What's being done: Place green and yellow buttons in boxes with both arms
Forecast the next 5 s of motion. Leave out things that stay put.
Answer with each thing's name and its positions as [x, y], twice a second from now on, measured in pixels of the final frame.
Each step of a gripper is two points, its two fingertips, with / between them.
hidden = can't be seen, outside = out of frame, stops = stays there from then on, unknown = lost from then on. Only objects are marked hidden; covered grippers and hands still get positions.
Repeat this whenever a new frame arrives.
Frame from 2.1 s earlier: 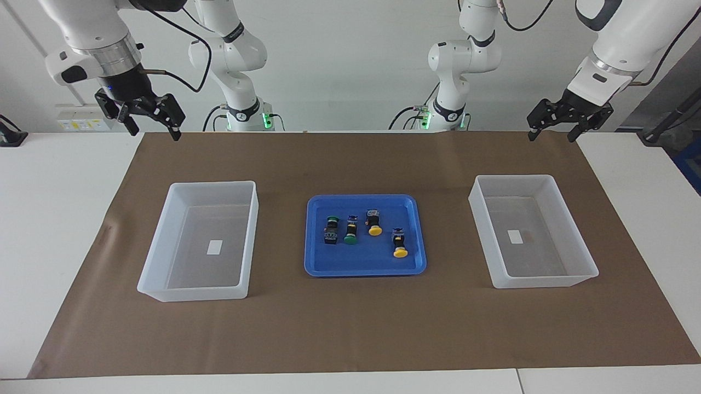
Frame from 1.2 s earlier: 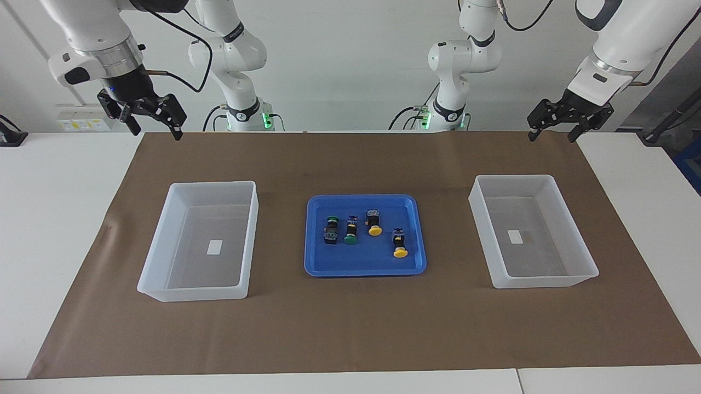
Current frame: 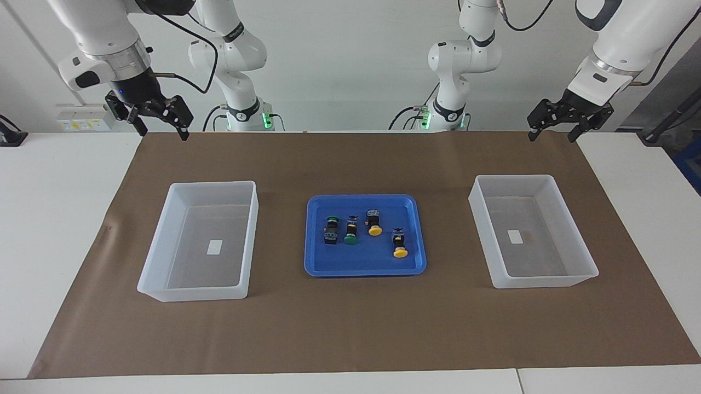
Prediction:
green push button: [331, 230] [331, 230] [331, 230] [331, 230] [331, 230] [331, 230] [330, 230] [322, 227] [288, 223] [213, 232] [194, 250]
yellow push button: [399, 243] [399, 243] [399, 243] [399, 243] [399, 243] [399, 243] [399, 243] [399, 243] [399, 243] [399, 243] [421, 234]
robot's left gripper: [534, 138]/[571, 138] [534, 138]/[571, 138] [534, 138]/[570, 138] [533, 138]/[569, 139] [518, 154]/[556, 156] [459, 177]/[493, 178] [415, 203]/[447, 204] [399, 215]/[429, 215] [385, 233]/[413, 231] [392, 238]/[403, 237] [405, 230]/[415, 229]
robot's right gripper: [146, 133]/[184, 138] [174, 145]/[212, 148] [245, 190]/[281, 192] [297, 220]/[329, 223] [313, 226]/[343, 230] [317, 231]/[345, 235] [317, 233]/[342, 236] [323, 236]/[336, 238] [287, 220]/[301, 223] [200, 238]/[216, 239] [191, 258]/[205, 258]

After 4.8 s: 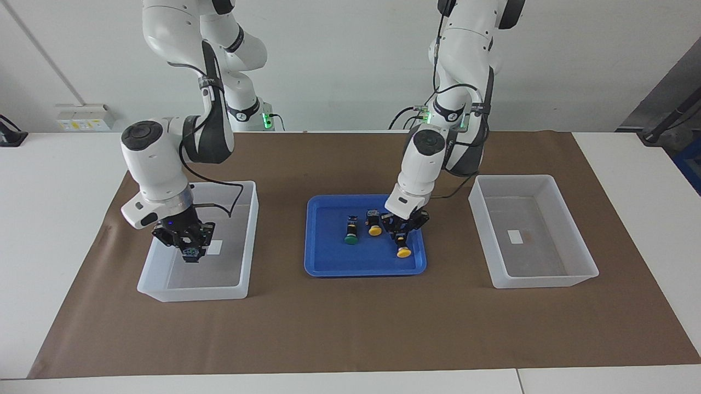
green push button: [192, 247] [197, 252] [203, 256] stops
green push button: [350, 231] [350, 231] [350, 231] [350, 231] [350, 231] [350, 231] [350, 231] [345, 230] [309, 226] [226, 230] [214, 233]
yellow push button: [401, 243] [443, 225] [502, 228] [536, 238] [527, 257] [526, 264] stops
robot's left gripper: [393, 238]/[403, 237] [430, 217]/[440, 216] [489, 220]/[500, 219] [532, 229]/[543, 228] [517, 251]/[528, 251] [516, 257]/[527, 256] [512, 256]/[542, 255] [514, 224]/[546, 224] [472, 212]/[505, 213] [406, 203]/[438, 206] [365, 212]/[394, 214]
robot's right gripper: [187, 253]/[202, 253] [190, 259]/[205, 258] [187, 249]/[222, 248] [244, 221]/[280, 220] [322, 216]/[354, 217] [333, 227]/[363, 228] [333, 231]/[363, 231] [344, 233]/[355, 233] [304, 225]/[315, 226] [218, 230]/[231, 231] [209, 234]/[220, 234]

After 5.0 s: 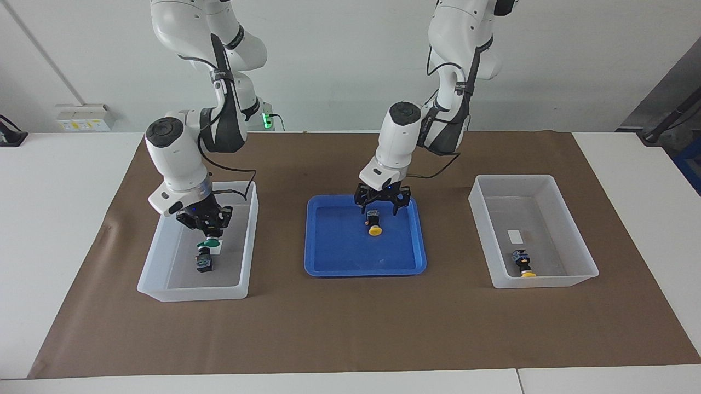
yellow push button: [373, 222] [377, 221] [397, 216] [466, 224] [526, 235] [545, 249] [539, 259] stops
robot's left gripper: [365, 212]/[394, 214] [363, 224]/[381, 224] [381, 215]/[395, 215] [455, 226]/[469, 225] [520, 236]/[536, 236] [535, 249]/[551, 250] [532, 257]/[549, 259] [527, 255]/[560, 258] [538, 224]/[575, 228] [519, 187]/[557, 190] [534, 148]/[574, 150]
robot's right gripper: [209, 234]/[220, 234] [208, 233]/[228, 232] [189, 222]/[223, 222] [155, 176]/[194, 178] [137, 139]/[177, 144] [126, 132]/[165, 137] [129, 134]/[168, 139] stops

